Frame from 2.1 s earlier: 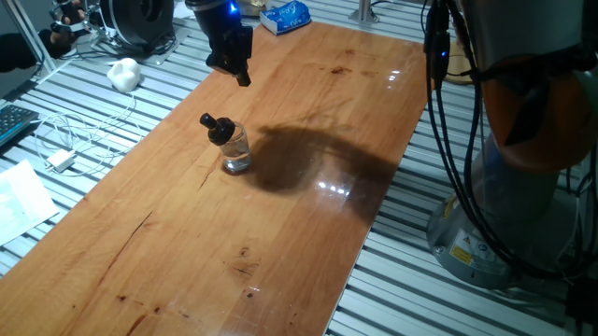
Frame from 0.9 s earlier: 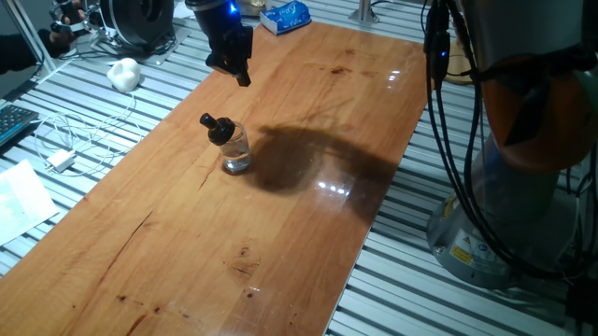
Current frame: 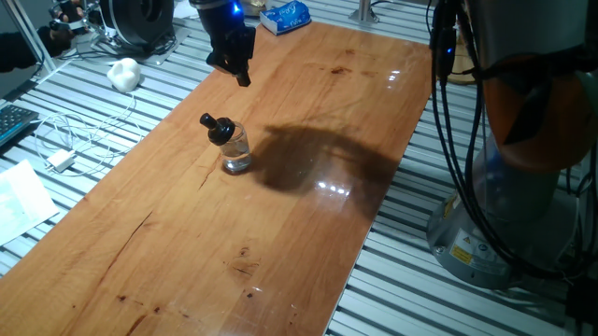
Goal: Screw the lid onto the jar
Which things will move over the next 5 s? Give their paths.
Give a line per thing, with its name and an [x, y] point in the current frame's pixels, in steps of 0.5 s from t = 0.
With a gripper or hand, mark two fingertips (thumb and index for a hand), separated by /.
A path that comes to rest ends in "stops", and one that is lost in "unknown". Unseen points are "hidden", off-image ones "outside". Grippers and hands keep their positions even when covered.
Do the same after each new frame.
human hand: [64, 17]/[75, 12] [62, 12]/[73, 7] [63, 9]/[73, 6] [61, 3]/[71, 1] outside outside [49, 10]/[59, 6] [51, 13]/[61, 8] stops
gripper: [245, 83]/[245, 83] [245, 83]/[245, 83] [244, 83]/[244, 83] [245, 83]/[245, 83] [220, 89]/[228, 81] [189, 107]/[212, 89] [184, 116]/[211, 95] [187, 120]/[213, 99] [190, 123]/[211, 105] [196, 123]/[213, 108] [199, 122]/[212, 111]

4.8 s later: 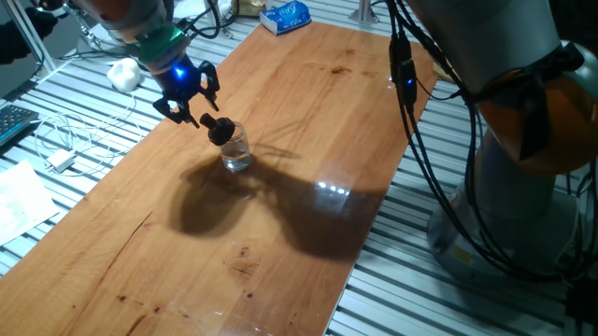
gripper: [197, 122]/[213, 110] [200, 120]/[211, 112] [204, 116]/[213, 108] [205, 114]/[214, 107] [207, 111]/[216, 104] [210, 109]/[218, 103] [214, 109]/[221, 103] [218, 109]/[225, 103] stops

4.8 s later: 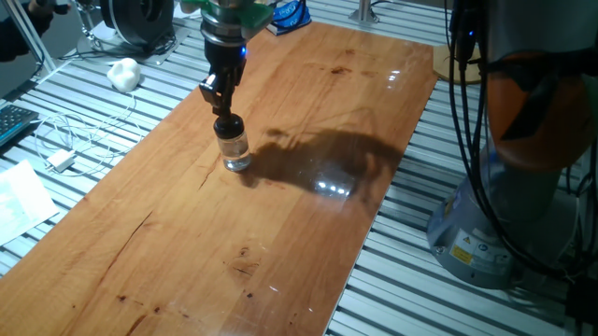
gripper: [218, 112]/[225, 105] [218, 113]/[225, 106] [219, 113]/[226, 106] [218, 113]/[226, 106] [216, 114]/[228, 104] [212, 113]/[227, 101] [206, 114]/[226, 95] [202, 118]/[227, 93] [203, 120]/[228, 96] [204, 123]/[227, 97] [204, 124]/[221, 96]

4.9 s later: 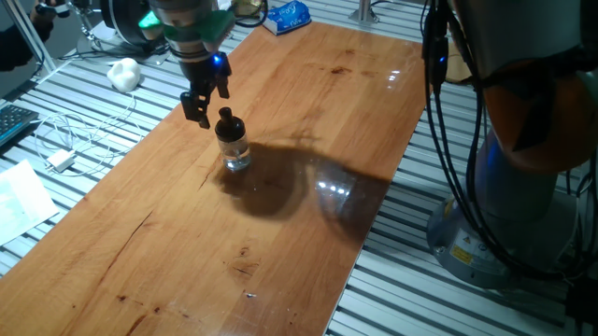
gripper: [204, 124]/[222, 97] [206, 125]/[217, 96] [209, 125]/[214, 95] [210, 125]/[215, 96] [217, 128]/[222, 99] [222, 133]/[227, 103] [224, 135]/[228, 106] [225, 137]/[230, 109] [226, 139]/[231, 111] [227, 140]/[232, 113] [228, 140]/[232, 119]

